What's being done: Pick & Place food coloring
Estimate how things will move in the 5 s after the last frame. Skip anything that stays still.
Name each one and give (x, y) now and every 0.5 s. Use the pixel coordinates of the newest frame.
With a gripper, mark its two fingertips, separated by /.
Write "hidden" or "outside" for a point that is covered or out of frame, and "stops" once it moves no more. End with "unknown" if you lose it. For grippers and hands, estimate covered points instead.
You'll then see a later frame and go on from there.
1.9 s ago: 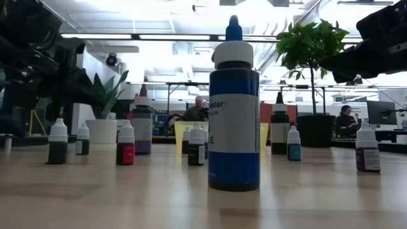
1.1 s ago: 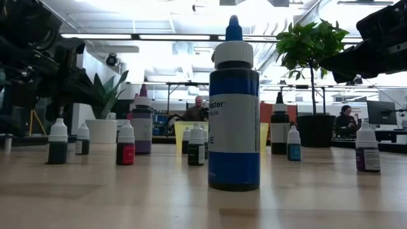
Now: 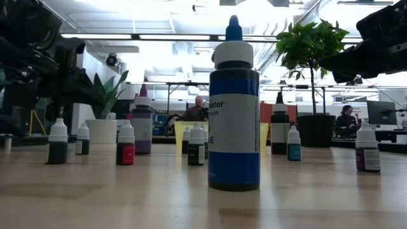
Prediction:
robot's left gripper: (104, 106)/(104, 106) (104, 106)/(104, 106) (106, 106)/(106, 106) (79, 97)/(79, 97) (76, 44)/(76, 44) (85, 22)/(85, 22) (97, 21)/(97, 21) (109, 27)/(109, 27) (111, 29)/(111, 29) (113, 32)/(113, 32) (121, 35)/(121, 35)

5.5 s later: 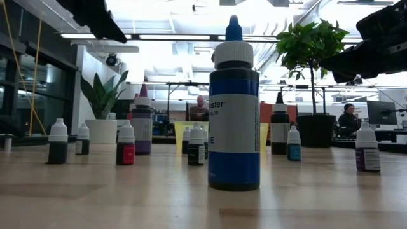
pink food coloring bottle: (135, 124) (135, 124) (135, 124) (135, 124) (135, 124) (135, 124) (133, 122) (165, 100) (196, 78) (199, 90) (194, 111)
robot's left gripper: (128, 43)/(127, 41) (131, 73)/(128, 65) (141, 94)/(134, 91) (143, 104)/(134, 101) (143, 111)/(135, 110) (140, 111)/(135, 110) (139, 104)/(137, 102) (169, 49)/(170, 47) (197, 61)/(199, 59) (201, 89)/(204, 88) (192, 104)/(196, 103)

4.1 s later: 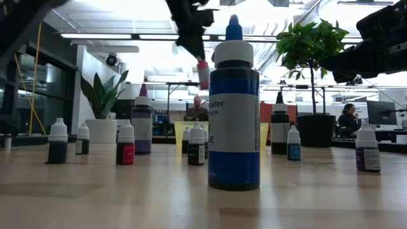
pink food coloring bottle: (203, 73) (198, 94) (193, 115) (191, 124) (191, 127) stops
robot's left gripper: (204, 63)/(205, 62) (199, 92)/(202, 91) (190, 104)/(195, 104) (190, 113)/(195, 113) (188, 114)/(195, 114) (188, 105)/(195, 105) (220, 75)/(223, 71) (247, 76)/(249, 71) (268, 92)/(266, 88) (275, 99)/(273, 97) (279, 103)/(277, 100)

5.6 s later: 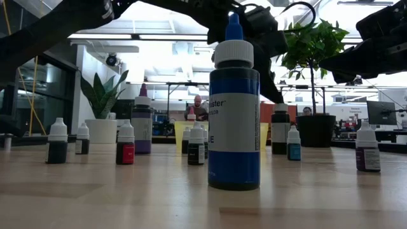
black food coloring bottle: (280, 126) (279, 126) (279, 126) (273, 113) hidden hidden (212, 115) (208, 125) (205, 129) stops
robot's left gripper: (283, 106)/(281, 104) (283, 109)/(281, 107) (281, 110)/(280, 109) (269, 89)/(270, 88) (230, 80)/(233, 78) (211, 92)/(216, 91) (209, 95)/(214, 95) (207, 111)/(212, 111) (203, 117)/(208, 117) (202, 117)/(211, 118) (200, 108)/(213, 108)

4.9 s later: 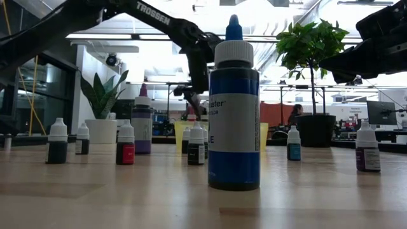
purple food coloring bottle: (142, 123) (142, 123) (142, 123) (142, 123) (142, 123) (142, 123) (142, 123) (143, 123) (151, 113) (176, 75) hidden
robot's left gripper: (200, 112)/(213, 112) (194, 78)/(207, 78) (165, 43)/(172, 38) (135, 44)/(133, 31) (135, 92)/(130, 86) (147, 102)/(137, 99) (149, 104)/(138, 99) (146, 103)/(140, 101) (154, 96)/(153, 94) (176, 57)/(180, 55) (203, 66)/(208, 64)

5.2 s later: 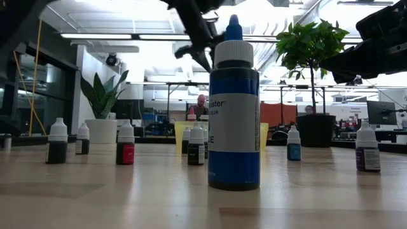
robot's left gripper: (214, 73)/(220, 72) (218, 89)/(223, 89) (218, 101)/(223, 101) (216, 108)/(221, 108) (215, 112)/(220, 112) (215, 113)/(221, 113) (216, 114)/(223, 114) (216, 114)/(223, 114) (214, 114)/(225, 114) (218, 103)/(228, 103) (219, 59)/(228, 58)

